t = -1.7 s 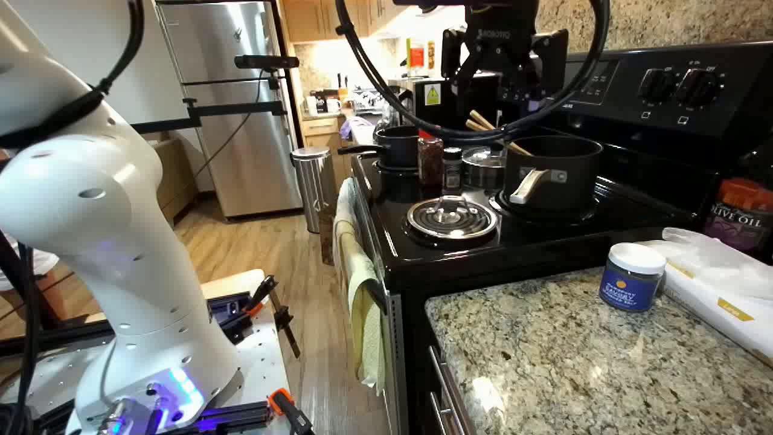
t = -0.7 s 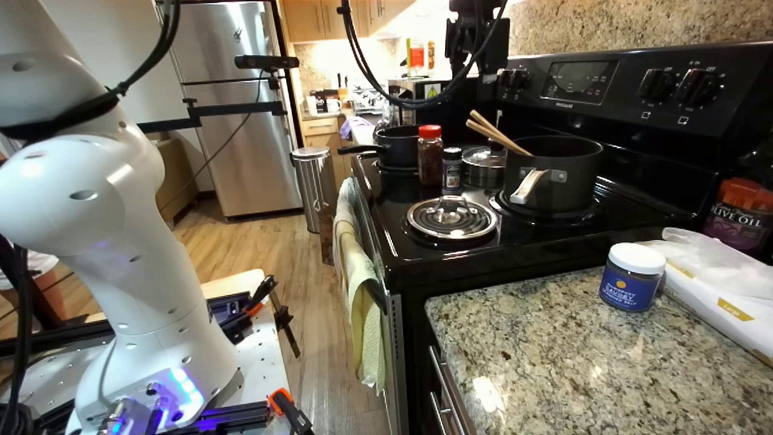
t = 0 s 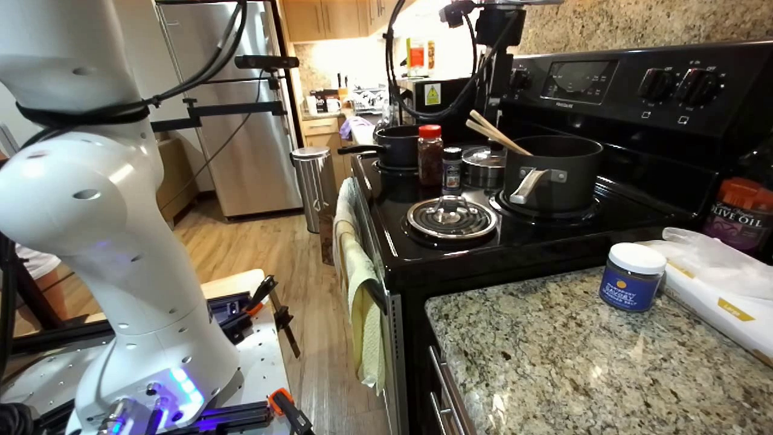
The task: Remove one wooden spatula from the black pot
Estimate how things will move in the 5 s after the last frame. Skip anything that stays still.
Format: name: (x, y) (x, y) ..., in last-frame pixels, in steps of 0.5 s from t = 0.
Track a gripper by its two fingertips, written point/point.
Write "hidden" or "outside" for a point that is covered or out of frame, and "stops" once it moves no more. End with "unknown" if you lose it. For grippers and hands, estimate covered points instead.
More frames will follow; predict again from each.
gripper: (489, 119)/(481, 109) (495, 124)/(493, 115) (487, 127)/(488, 117) (474, 133)/(474, 124) (475, 133)/(476, 123) (474, 137)/(474, 125) (466, 144)/(464, 135) (463, 144)/(462, 142) (462, 144)/(462, 143) (467, 146)/(463, 138) (481, 140)/(473, 126)

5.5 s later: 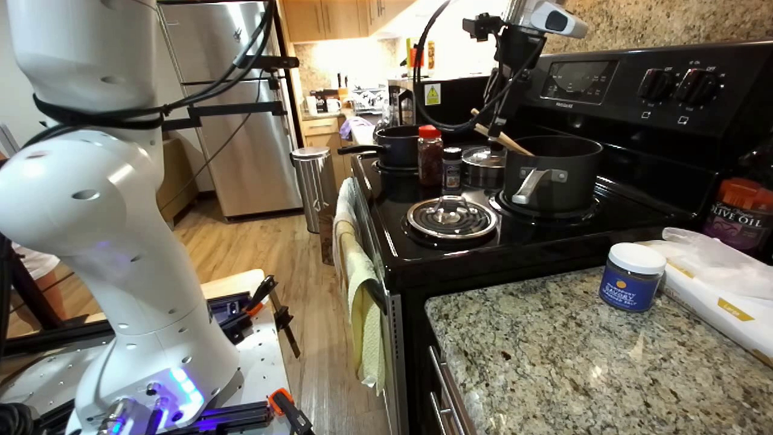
wooden spatula: (529, 156) (528, 155) (528, 155) (537, 137) (534, 110) (552, 128) (572, 153) (580, 205) (587, 262) (592, 275) (599, 304)
gripper: (492, 136)/(485, 125) (487, 135)/(484, 130) (487, 134)/(484, 130) (496, 110)/(493, 107) (483, 78)/(479, 76) (470, 62)/(468, 59) (477, 109)/(477, 105) (499, 184)/(498, 176) (501, 239)/(497, 232) (501, 239)/(497, 232) (507, 277)/(504, 267)

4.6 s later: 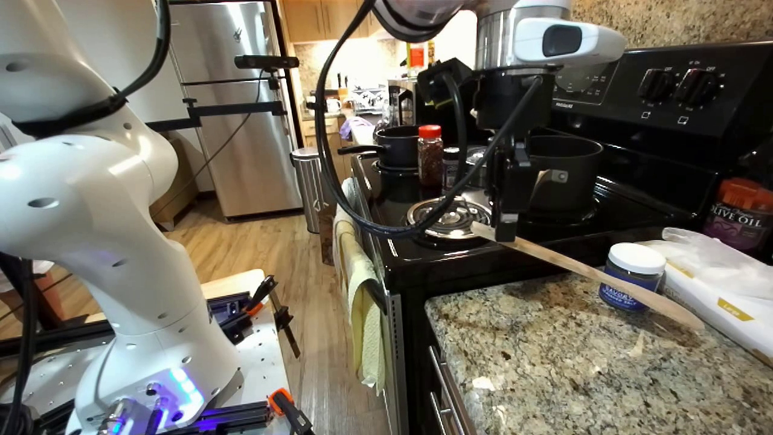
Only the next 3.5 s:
wooden spatula: (593, 274) (599, 310) (583, 314) (567, 325) (563, 331) stops
gripper: (504, 241)/(500, 234) (507, 285)/(503, 275) (497, 312)/(490, 300) (476, 339)/(471, 326) (472, 347)/(466, 331) (477, 352)/(463, 313) (485, 311)/(467, 266) (477, 215)/(455, 185)

